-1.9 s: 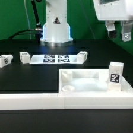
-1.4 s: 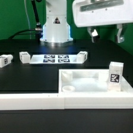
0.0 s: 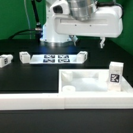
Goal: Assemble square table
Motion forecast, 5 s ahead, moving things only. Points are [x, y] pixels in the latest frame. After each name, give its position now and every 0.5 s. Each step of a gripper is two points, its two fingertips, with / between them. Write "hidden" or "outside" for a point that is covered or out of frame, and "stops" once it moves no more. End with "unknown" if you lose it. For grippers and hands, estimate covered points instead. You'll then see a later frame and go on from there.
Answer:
white table leg with tags: [82, 57] [82, 57] [82, 57] [82, 57] [82, 57] [82, 57] [80, 57] [79, 57] [76, 51] [76, 41] [73, 43]
gripper: [79, 46]/[98, 47] [77, 46]/[97, 45] [77, 46]/[96, 45] [73, 50]/[89, 51] [73, 51]/[89, 51] [72, 56]/[87, 57] [75, 57]/[84, 57] [76, 57]/[83, 57] [72, 51]/[80, 51] [72, 43]/[80, 42] [66, 37]/[76, 36]

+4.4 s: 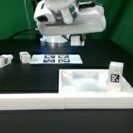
white table leg with tags: [77, 41] [74, 43] [67, 41] [63, 43] [62, 49] [62, 56] [71, 64] [75, 67] [71, 68] [69, 71] [69, 73]
gripper: [72, 41]/[81, 40] [68, 41]/[77, 40] [61, 36]/[72, 35] [57, 37]/[68, 36] [53, 41]/[66, 41] [53, 48]/[65, 48] [67, 55]/[79, 54] [69, 61]/[81, 61] [64, 60]/[76, 61] [64, 62]/[77, 62] [64, 65]/[76, 66]

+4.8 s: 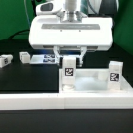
gripper: [63, 65]/[76, 65] [64, 65]/[76, 66] [56, 66]/[83, 66] [56, 66]/[83, 66] [60, 64]/[88, 63] [54, 66]/[81, 65] [62, 68]/[85, 67] [65, 67]/[77, 68] [67, 68]/[75, 71] [71, 69]/[74, 71] [66, 67]/[83, 72]

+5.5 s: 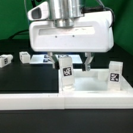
gripper: [59, 69]/[83, 70] [57, 70]/[78, 70] [62, 69]/[72, 70] [63, 70]/[66, 73] [64, 70]/[63, 76] [61, 69]/[77, 73] [59, 70]/[84, 72] [64, 71]/[75, 72] [63, 71]/[68, 73] [66, 71]/[64, 74] [66, 71]/[78, 74]

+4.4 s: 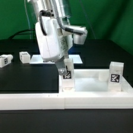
gripper: [66, 71]/[64, 74] [66, 70]/[75, 73] [61, 71]/[80, 73] [64, 72]/[76, 73] [65, 71]/[69, 73] [69, 69]/[68, 72] [61, 70]/[76, 74] [56, 71]/[81, 71] [58, 71]/[78, 70] [64, 71]/[74, 72] [69, 71]/[71, 74]

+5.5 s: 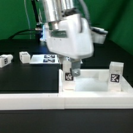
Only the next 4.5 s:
gripper: [66, 71]/[74, 75] [59, 73]/[81, 74] [55, 73]/[75, 73] [60, 73]/[70, 73] [67, 73]/[70, 76] [71, 73]/[68, 77] [67, 73]/[79, 78] [55, 74]/[79, 75] [59, 74]/[74, 75] [64, 73]/[70, 76]

